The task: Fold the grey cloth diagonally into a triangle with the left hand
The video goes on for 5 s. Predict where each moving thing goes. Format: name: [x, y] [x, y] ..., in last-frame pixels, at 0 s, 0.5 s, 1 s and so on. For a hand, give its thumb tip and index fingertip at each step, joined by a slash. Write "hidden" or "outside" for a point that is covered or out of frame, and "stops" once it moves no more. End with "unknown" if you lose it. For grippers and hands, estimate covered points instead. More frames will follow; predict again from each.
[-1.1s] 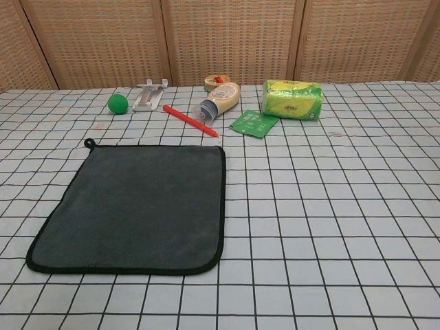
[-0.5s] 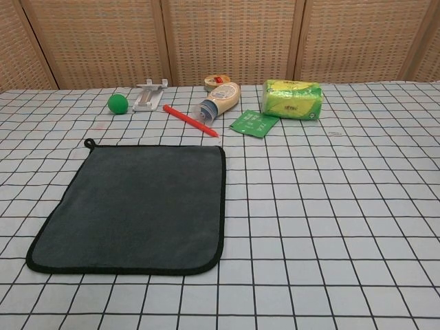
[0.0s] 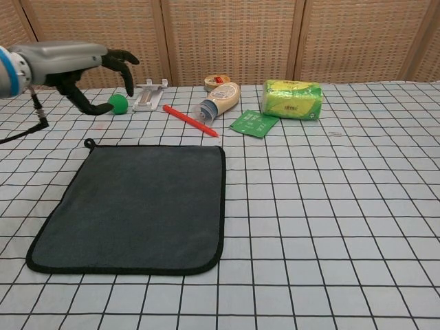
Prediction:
grey and yellow cloth: [138, 210] [138, 210] [138, 210] [138, 210] [138, 211] [139, 209] [131, 214] [123, 218] [115, 221] [111, 222] [107, 223]
left robot hand: [113, 107]/[131, 96] [180, 134]/[193, 127] [202, 144]/[213, 138] [209, 153]/[217, 148] [211, 151]/[215, 147] [202, 142]/[206, 138] [157, 153]/[162, 150] [115, 178]/[120, 174] [86, 202]/[93, 198] [70, 219]/[76, 214] [51, 233]/[58, 229]

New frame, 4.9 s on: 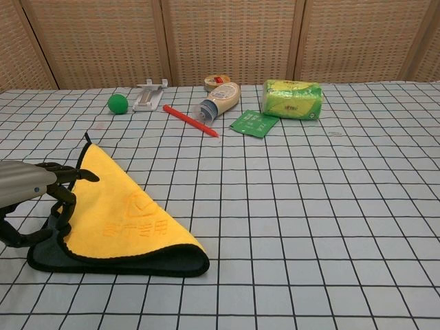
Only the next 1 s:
left robot hand: [52, 232]/[58, 228] [44, 236]/[52, 232] [25, 265]/[69, 199]

